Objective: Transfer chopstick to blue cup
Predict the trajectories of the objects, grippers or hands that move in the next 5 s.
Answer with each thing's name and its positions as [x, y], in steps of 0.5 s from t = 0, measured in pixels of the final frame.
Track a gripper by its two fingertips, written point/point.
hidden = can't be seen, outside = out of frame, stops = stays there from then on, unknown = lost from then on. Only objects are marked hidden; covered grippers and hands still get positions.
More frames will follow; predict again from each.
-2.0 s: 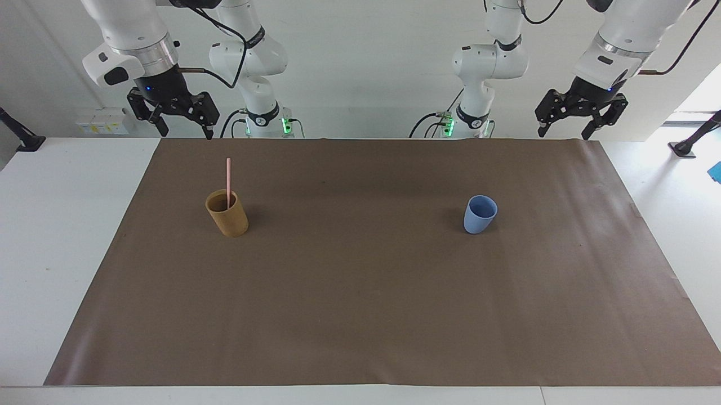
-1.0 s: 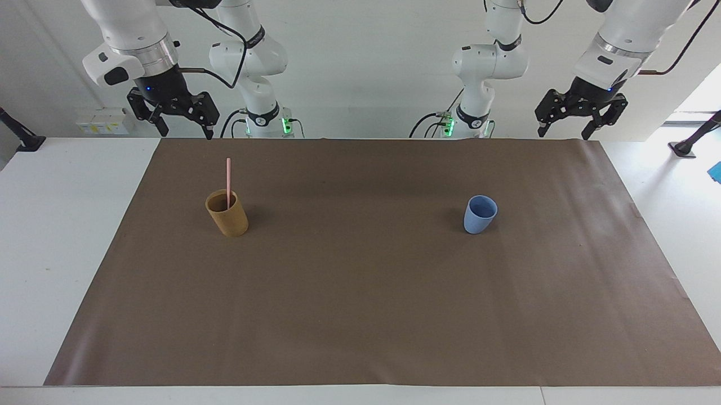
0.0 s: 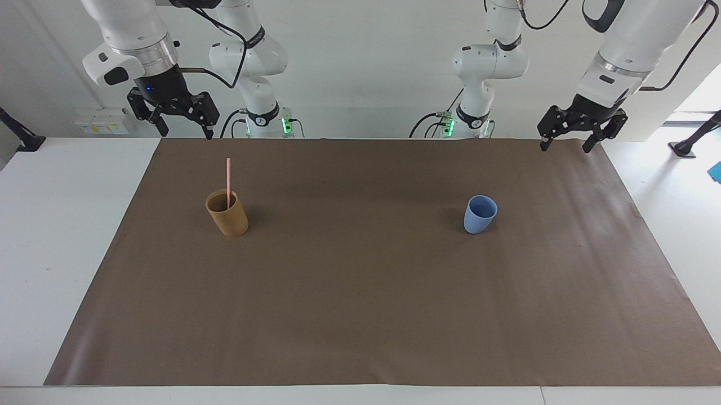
blue cup: [480, 215] [480, 215] [480, 215] [480, 215] [480, 216] [480, 217] [467, 209] [377, 221] [360, 222] [356, 219] [355, 218]
robot's left gripper: [545, 149]/[585, 150] [527, 185]/[563, 184] [494, 195]/[526, 195] [477, 203]/[505, 203] [489, 211]/[496, 211] [499, 214]/[500, 214] [459, 205]/[461, 205] [387, 219]/[389, 219] [371, 217]/[372, 217] [368, 215]/[370, 215] [361, 215]/[380, 216]
robot's right gripper: [167, 133]/[209, 136] [167, 133]/[209, 136] [167, 133]/[209, 136] [168, 133]/[210, 136] [168, 133]/[210, 136] [168, 134]/[210, 137] [169, 142]/[211, 145] [189, 157]/[224, 159] [208, 166]/[237, 168] [222, 165]/[235, 166] [225, 165]/[228, 165]

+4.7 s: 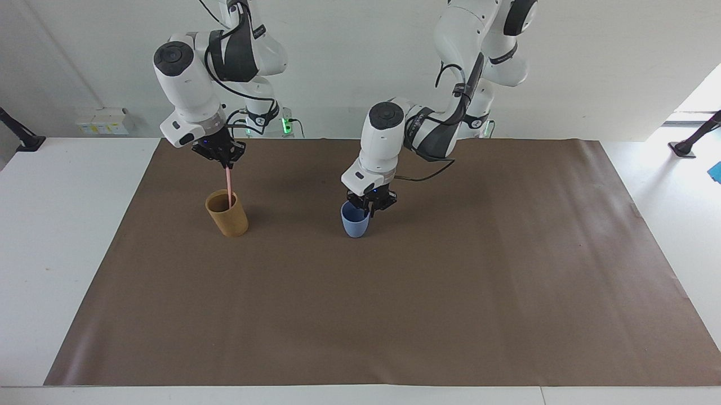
pink chopstick: [230, 192] [228, 193] [249, 172] [272, 150] [316, 149] [337, 159] [344, 175] [352, 183] [350, 194] [348, 202] [345, 202]
robot's left gripper: [366, 216]/[371, 216] [375, 206]/[407, 206] [469, 195]/[505, 194] [532, 175]/[569, 176] [563, 139]/[602, 140] [559, 134]/[599, 136] stops
robot's right gripper: [227, 166]/[230, 166] [219, 153]/[222, 153] [222, 119]/[226, 119] [270, 111]/[272, 111] [315, 107]/[317, 108] [336, 122]/[338, 123] [339, 141]/[341, 143] [352, 150]/[354, 151] [354, 168]/[355, 170] [349, 175]/[351, 177] [339, 170]/[353, 184]

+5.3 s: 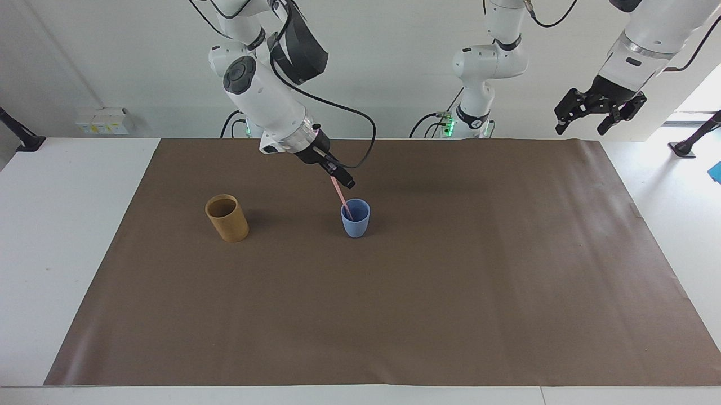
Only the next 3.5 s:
robot's right gripper: [323, 167]/[345, 182] [281, 153]/[314, 159] [238, 148]/[276, 150] [198, 129]/[238, 132] [195, 131]/[237, 133] [188, 131]/[230, 134] stops

